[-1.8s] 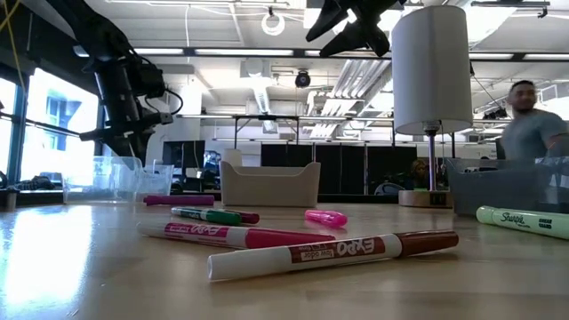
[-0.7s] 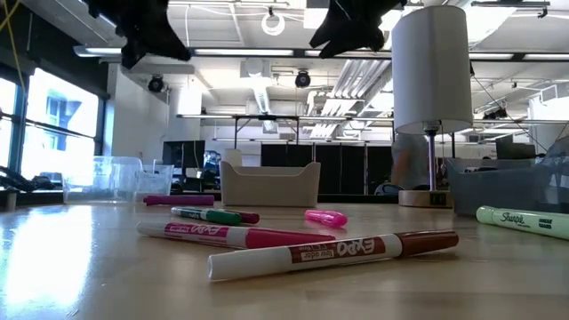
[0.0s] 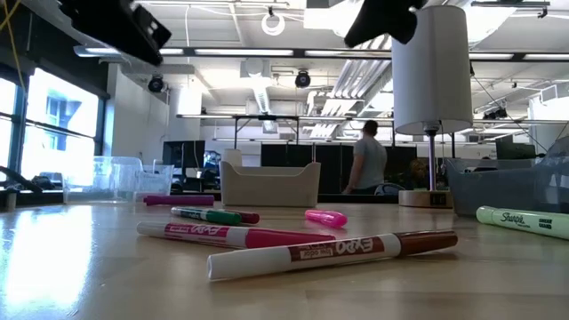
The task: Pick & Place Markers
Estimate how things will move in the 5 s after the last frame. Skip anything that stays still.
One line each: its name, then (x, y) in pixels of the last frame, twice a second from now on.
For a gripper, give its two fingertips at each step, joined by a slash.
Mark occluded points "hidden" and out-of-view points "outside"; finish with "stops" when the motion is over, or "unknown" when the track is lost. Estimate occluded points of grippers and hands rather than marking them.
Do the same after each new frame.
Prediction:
brown Expo marker: (333, 255) (333, 255) (333, 255) (332, 254) (361, 231) hidden hidden hidden hidden hidden hidden
pinkish-red Expo marker: (236, 236) (236, 236) (236, 236) (236, 236) (239, 229) (243, 225) (247, 223) (251, 220) stops
robot's left gripper: (157, 61)/(157, 61) (124, 44)/(124, 44) (108, 31)/(108, 31) (105, 35)/(105, 35) (103, 38)/(103, 38) (100, 32)/(100, 32) (107, 27)/(107, 27) (124, 37)/(124, 37) (140, 47)/(138, 44) (161, 65)/(151, 48) (174, 69)/(174, 56)
robot's right gripper: (347, 43)/(347, 43) (352, 37)/(352, 38) (391, 168)/(373, 170) (396, 268)/(376, 258) (403, 260)/(397, 257) (395, 68)/(394, 71) (494, 81)/(495, 82) outside (560, 159)/outside (475, 91)/(488, 100) (418, 78)/(426, 85)

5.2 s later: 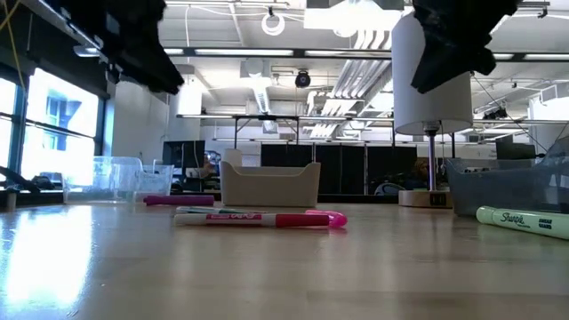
purple marker: (179, 200) (179, 200) (179, 200) (181, 200) (184, 201) (181, 191) (179, 157) (175, 139) (159, 165) (147, 188) (149, 196)
robot's left gripper: (179, 90)/(183, 82) (179, 145)/(184, 142) (184, 175)/(183, 175) (180, 198)/(175, 200) (183, 207)/(181, 207) (168, 204)/(166, 204) (172, 162)/(170, 160) (185, 124)/(185, 122) (142, 161)/(145, 160) (134, 168)/(146, 166) (178, 116)/(178, 115)
robot's right gripper: (413, 88)/(418, 92) (385, 80)/(388, 84) (377, 77)/(381, 82) (375, 75)/(380, 80) (375, 75)/(380, 80) (374, 75)/(379, 79) (374, 74)/(378, 79) (372, 72)/(376, 77) (368, 67)/(373, 72) stops

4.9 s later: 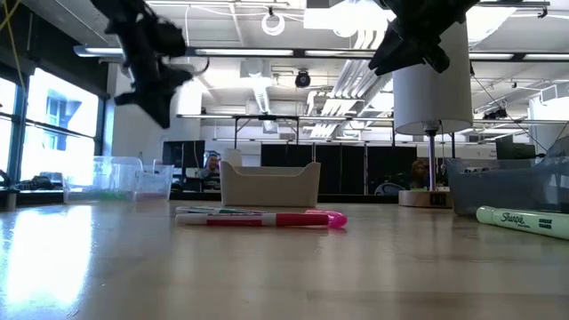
pink highlighter: (325, 218) (325, 218) (325, 218) (325, 218) (325, 218) (325, 218) (325, 218) (327, 218) (337, 130) (302, 92) (292, 145)
robot's left gripper: (165, 128)/(168, 128) (214, 92)/(214, 92) (194, 148)/(194, 148) (147, 118)/(147, 118) (116, 70)/(116, 70) (101, 66)/(101, 66) (91, 62)/(91, 62) (91, 61)/(91, 61) (97, 55)/(97, 55) (122, 67)/(122, 67) (131, 71)/(131, 71)
robot's right gripper: (369, 68)/(374, 73) (368, 67)/(373, 72) (368, 71)/(369, 72) (333, 87)/(333, 87) (315, 152)/(321, 153) (306, 171)/(324, 172) (316, 226)/(333, 224) (317, 220)/(320, 220) (326, 129)/(328, 130) (291, 74)/(293, 75) (281, 144)/(283, 144)

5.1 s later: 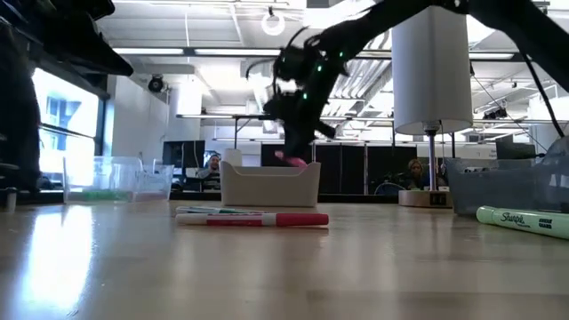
robot's left gripper: (131, 71)/(131, 71) (131, 71)/(131, 71) (130, 71)/(130, 71) (129, 73)/(129, 73) (133, 75)/(128, 66) (159, 79)/(158, 70) (189, 53)/(189, 52) (183, 39)/(183, 38) (151, 49)/(151, 49) (100, 39)/(100, 39) (67, 38)/(67, 38)
robot's right gripper: (284, 157)/(286, 157) (288, 163)/(294, 163) (290, 145)/(292, 146) (302, 76)/(302, 76) (322, 76)/(322, 76) (339, 74)/(339, 74) (394, 71)/(394, 71) (402, 60)/(402, 60) (440, 73)/(440, 73) (358, 90)/(358, 90) (302, 183)/(302, 183)

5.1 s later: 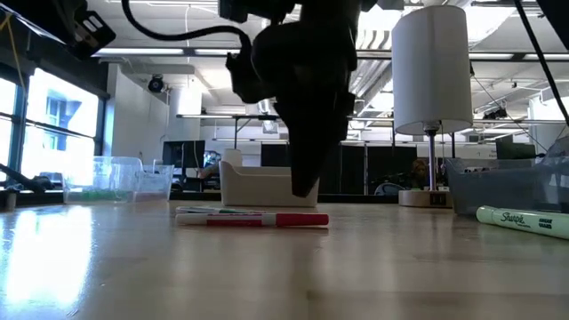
pinkish-red Expo marker: (252, 220) (252, 220) (253, 217) (292, 161) (358, 68) hidden hidden hidden hidden hidden hidden
green Expo marker: (215, 213) (215, 213) (222, 212) (236, 211) (247, 210) (257, 209) (265, 207) (270, 205) stops
dark red marker: (229, 213) (229, 213) (241, 212) (258, 211) (274, 210) (282, 208) (288, 206) stops
robot's left gripper: (67, 35)/(67, 35) (67, 34)/(67, 34) (87, 39)/(87, 39) (89, 40)/(89, 40) (89, 39)/(89, 39) (137, 32)/(137, 32) (172, 61)/(172, 61) (181, 63)/(181, 63) (198, 74)/(198, 74) (191, 46)/(191, 46) (103, 60)/(103, 60)
robot's right gripper: (300, 193)/(301, 194) (292, 218)/(293, 217) (295, 246)/(295, 245) (281, 160)/(282, 160) (371, 76)/(373, 78) (542, 153)/(545, 153) outside (505, 113)/(518, 125) (443, 59)/(447, 73) (433, 66)/(433, 68) (440, 65)/(439, 65)

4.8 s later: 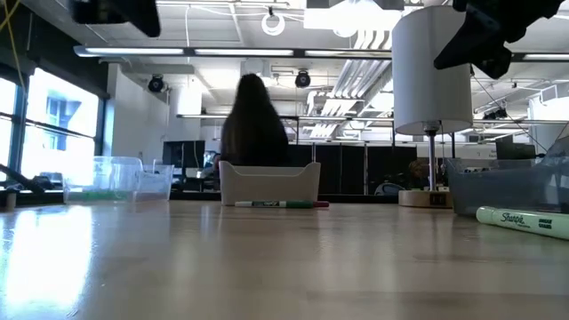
orange highlighter: hidden hidden hidden hidden hidden (212, 90) (238, 100) (259, 135) (257, 162) hidden hidden
robot's left gripper: (155, 36)/(155, 36) outside outside outside outside (114, 148)/(117, 146) (297, 77)/(299, 75) (270, 132)/(271, 131) (266, 164)/(268, 162) (269, 135)/(271, 133) (286, 105)/(286, 105)
robot's right gripper: (435, 65)/(435, 66) (443, 64)/(443, 64) (443, 64)/(443, 64) (443, 64)/(443, 64) (443, 64)/(443, 64) (443, 62)/(443, 62) (436, 63)/(436, 63) (417, 51)/(418, 51) (414, 44)/(414, 44) stops

